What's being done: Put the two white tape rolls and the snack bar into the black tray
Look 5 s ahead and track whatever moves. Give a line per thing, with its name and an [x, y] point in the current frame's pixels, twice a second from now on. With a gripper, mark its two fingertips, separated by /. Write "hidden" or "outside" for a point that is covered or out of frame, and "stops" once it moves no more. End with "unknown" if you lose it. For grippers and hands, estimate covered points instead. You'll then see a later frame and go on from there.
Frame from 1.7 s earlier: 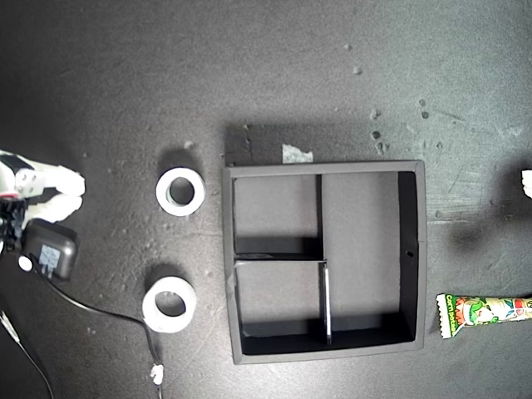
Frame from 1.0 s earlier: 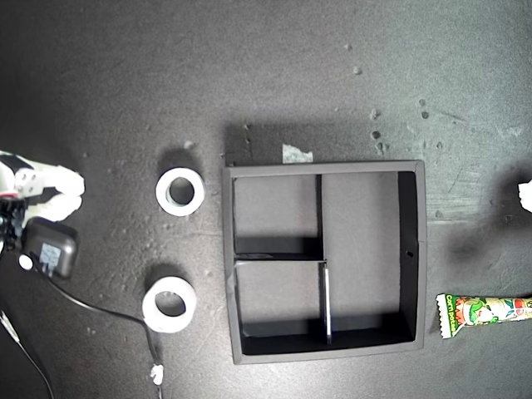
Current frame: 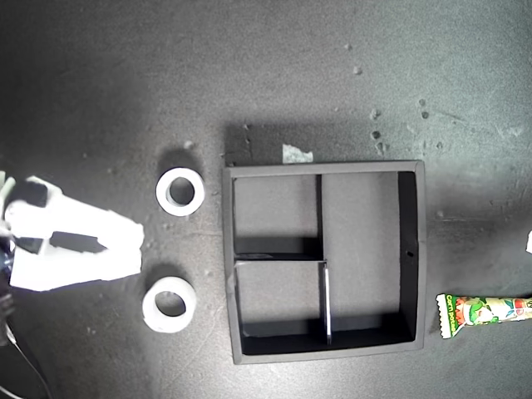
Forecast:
white tape roll: [180, 191] [180, 191] [180, 191] [180, 191] [181, 192] [182, 194] [182, 194] [182, 194] [180, 193] [178, 191] [176, 201]
robot's left gripper: [146, 242]/[146, 242] [141, 233]/[145, 215] [154, 232]/[167, 209] [167, 233]/[179, 210] [168, 233]/[179, 210] [169, 229]/[178, 208] [177, 235]/[187, 215] [167, 225]/[176, 205] [170, 225]/[179, 205] [164, 226]/[173, 205] [161, 213]/[162, 210]
robot's right gripper: [514, 242]/[514, 241] outside [529, 311]/[525, 285] [527, 323]/[522, 299] [525, 321]/[520, 297] [523, 323]/[518, 300] [522, 324]/[516, 301] [522, 323]/[516, 301] [518, 322]/[512, 300] [518, 322]/[512, 300] [519, 333]/[513, 312]

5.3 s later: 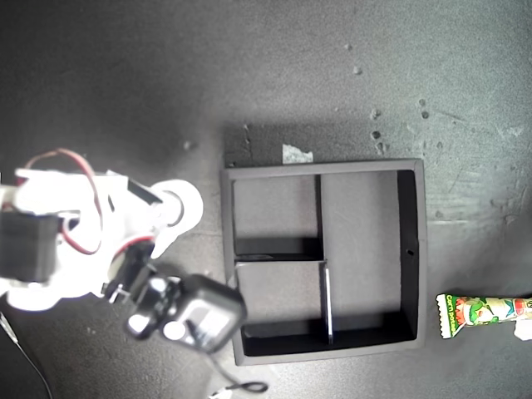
white tape roll: [175, 207] [217, 238] [237, 256] [246, 270] [258, 290] [270, 309] [274, 317] stops
colourful wrapped snack bar: [515, 309] [512, 301] [511, 303] [491, 291] [457, 265] [423, 239] [405, 234] [398, 244] [390, 251] [378, 249] [372, 247]
robot's left gripper: [170, 225]/[172, 222] [210, 247]/[212, 244] [227, 266]/[229, 263] [237, 283]/[239, 281] [267, 310]/[269, 307] [259, 327]/[261, 325] [263, 339]/[273, 325] [257, 337]/[275, 312] [104, 215]/[106, 190] [154, 339]/[160, 315] [163, 338]/[168, 312]
robot's right gripper: outside/[523, 355] [525, 324]/[518, 281] [508, 311]/[507, 304] [518, 326]/[516, 323] [476, 238]/[474, 237] [401, 229]/[398, 227] [391, 241]/[389, 240] [385, 255]/[383, 254] [383, 274]/[354, 269] [396, 256]/[354, 241] outside

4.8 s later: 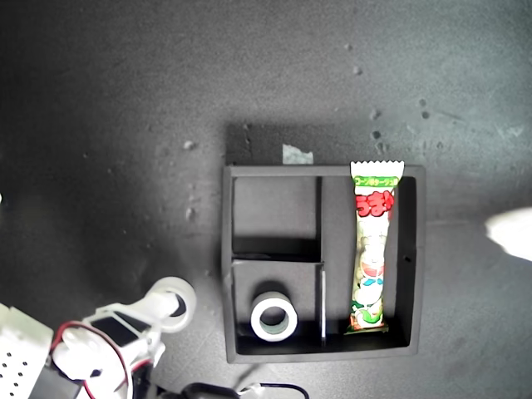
white tape roll: [169, 304] [155, 286] [141, 268] [176, 241] [269, 210] [286, 213] [277, 222] [274, 226] stops
robot's left gripper: [163, 341]/[169, 316] [163, 333]/[169, 307] [150, 312]/[151, 309] [162, 260]/[162, 257] [255, 221]/[256, 219] [272, 244]/[273, 242] [267, 261]/[280, 225] [223, 185]/[227, 172] [80, 153]/[80, 152] [74, 182]/[74, 182] [64, 189]/[64, 189]
robot's right gripper: [491, 246]/[484, 234] outside outside [518, 207]/[518, 207] [494, 196]/[494, 196] [495, 195]/[495, 195] [506, 187]/[506, 187] [508, 195]/[508, 195] [520, 196]/[520, 196] [524, 194]/[524, 194] [524, 194]/[524, 194]

